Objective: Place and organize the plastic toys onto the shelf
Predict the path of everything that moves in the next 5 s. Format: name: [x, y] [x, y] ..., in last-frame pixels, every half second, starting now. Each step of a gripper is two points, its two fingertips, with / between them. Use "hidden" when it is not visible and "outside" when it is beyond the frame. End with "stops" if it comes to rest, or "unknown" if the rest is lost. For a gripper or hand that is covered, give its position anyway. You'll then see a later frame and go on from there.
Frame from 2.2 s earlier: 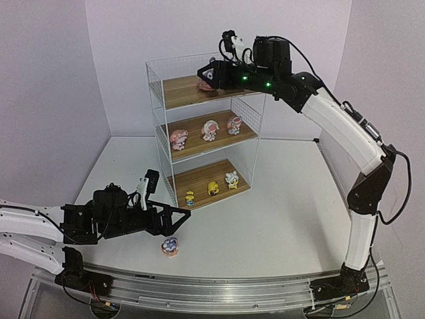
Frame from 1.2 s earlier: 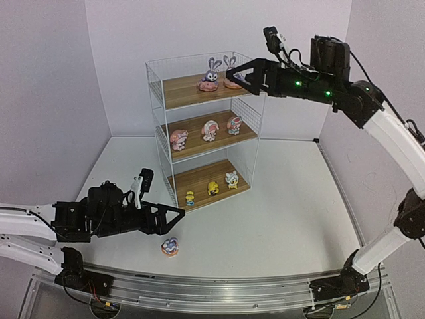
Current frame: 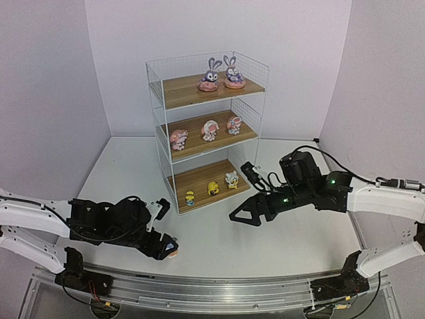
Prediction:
purple bunny toy in ice cream cone: [170, 247] [170, 246] [171, 246] [178, 242] [203, 219] [212, 218] [212, 216] [215, 204] [215, 201] [214, 193] [215, 127]
robot's left gripper: [158, 237]/[176, 247] [162, 239]/[175, 248] [170, 237]/[176, 242] [175, 233]/[176, 234] [199, 206]/[200, 206] [208, 206]/[209, 206] [206, 204]/[211, 205] [200, 191]/[210, 193] [206, 186]/[212, 188] [207, 185]/[208, 185] [204, 111]/[205, 111]
robot's right gripper: [231, 217]/[243, 209] [228, 220]/[241, 212] [228, 220]/[241, 213] [228, 223]/[240, 214] [210, 239]/[220, 211] [211, 237]/[216, 219] [211, 234]/[214, 222] [211, 223]/[215, 212] [208, 222]/[213, 212] [205, 223]/[213, 210] [226, 213]/[237, 191]

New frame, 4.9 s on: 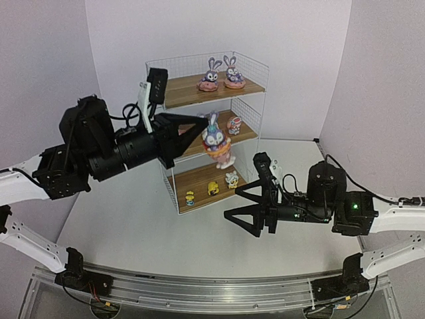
purple bunny toy in ice cream cone: [216, 141] [203, 39] [196, 55] [189, 71] [182, 78] [179, 77] stops
robot's left gripper: [205, 121]/[206, 121] [191, 20]/[192, 20] [185, 47]/[186, 48] [185, 59]/[186, 59] [181, 61]/[182, 62] [177, 62]/[179, 63] [173, 60]/[186, 66] [159, 44]/[187, 55] [131, 53]/[163, 59] [152, 74]/[183, 83] [147, 70]/[179, 76]
robot's right gripper: [225, 214]/[236, 192] [215, 220]/[231, 199] [215, 218]/[234, 197] [213, 220]/[232, 199] [213, 219]/[231, 198] [212, 219]/[231, 197] [211, 216]/[230, 194] [211, 215]/[230, 193] [210, 213]/[229, 190] stops

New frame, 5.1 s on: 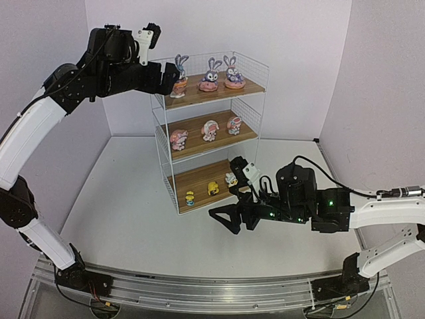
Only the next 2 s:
robot's left gripper: [146, 70]/[178, 76] [145, 71]/[178, 77] [141, 69]/[174, 74] [139, 66]/[172, 70] [94, 86]/[119, 76]
robot's right gripper: [210, 212]/[230, 191] [210, 212]/[230, 191] [210, 211]/[231, 190] [210, 211]/[230, 191] [240, 180]/[267, 175]

